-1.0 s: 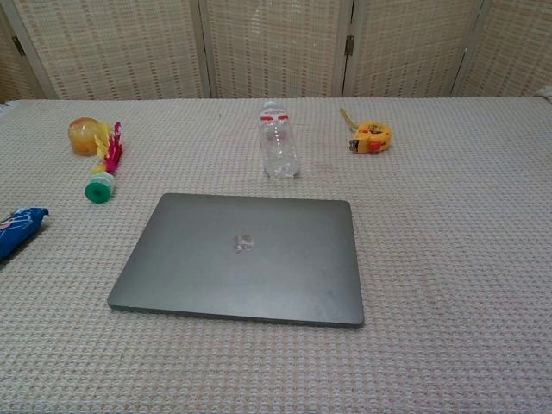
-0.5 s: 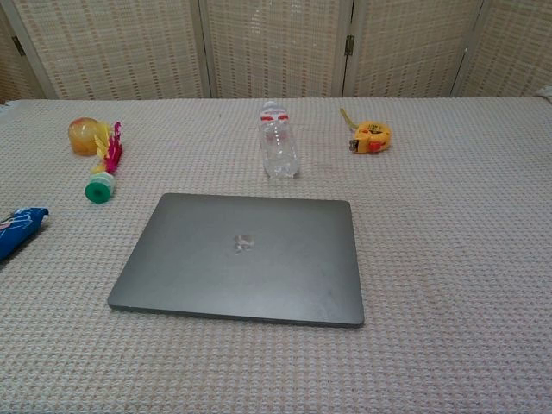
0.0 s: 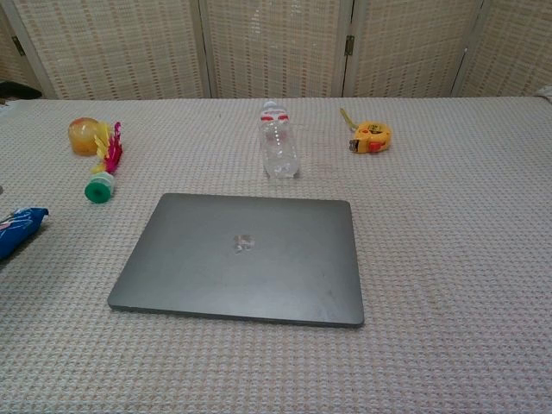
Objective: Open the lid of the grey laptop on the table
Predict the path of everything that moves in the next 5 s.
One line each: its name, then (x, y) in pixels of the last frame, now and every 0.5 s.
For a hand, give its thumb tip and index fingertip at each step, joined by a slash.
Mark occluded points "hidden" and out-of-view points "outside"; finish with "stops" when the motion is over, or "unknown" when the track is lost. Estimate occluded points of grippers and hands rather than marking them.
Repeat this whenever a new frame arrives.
grey laptop: (244, 257) (244, 257) (244, 257) (244, 257) (244, 256) (244, 250) (245, 240) (245, 218) (244, 207) (244, 196) (244, 192)
clear plastic bottle: (279, 141) (279, 141) (279, 141) (279, 141) (279, 141) (279, 141) (279, 141) (280, 141) (291, 138) stops
left robot hand: (2, 190)/(41, 95) (145, 255)/(216, 163) (208, 302)/(286, 213) (241, 320)/(315, 233) (248, 325)/(315, 240) (249, 316)/(309, 237) (250, 297)/(304, 233) (248, 239)/(292, 189) (255, 173)/(293, 122) (261, 149)/(297, 98) (256, 139)/(289, 84)
right robot hand: outside outside outside outside outside outside outside outside outside (473, 252)/(398, 207) (361, 270)/(300, 241)

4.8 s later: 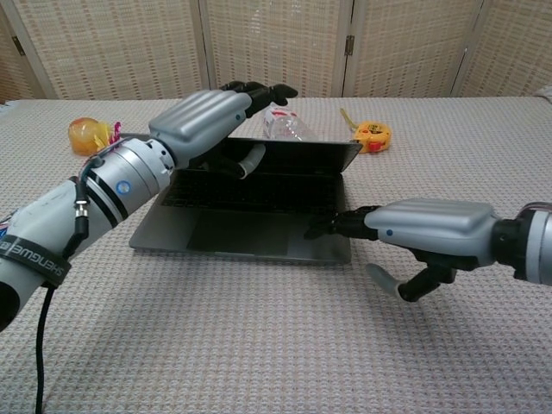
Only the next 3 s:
grey laptop: (244, 195) (243, 187) (241, 176) (240, 159) (241, 152) stops
clear plastic bottle: (292, 138) (291, 137) (291, 137) hidden hidden (319, 137) (318, 137)
left robot hand: (262, 146)/(298, 93) (247, 129)/(275, 71) (229, 105)/(246, 40) (201, 72)/(204, 7) (178, 62)/(172, 3) (163, 59)/(151, 1) (78, 103)/(75, 32)
right robot hand: (367, 267)/(304, 236) (351, 274)/(294, 248) (338, 280)/(285, 256) (334, 277)/(282, 255) (334, 276)/(282, 253) (344, 249)/(288, 221) (465, 187)/(399, 150)

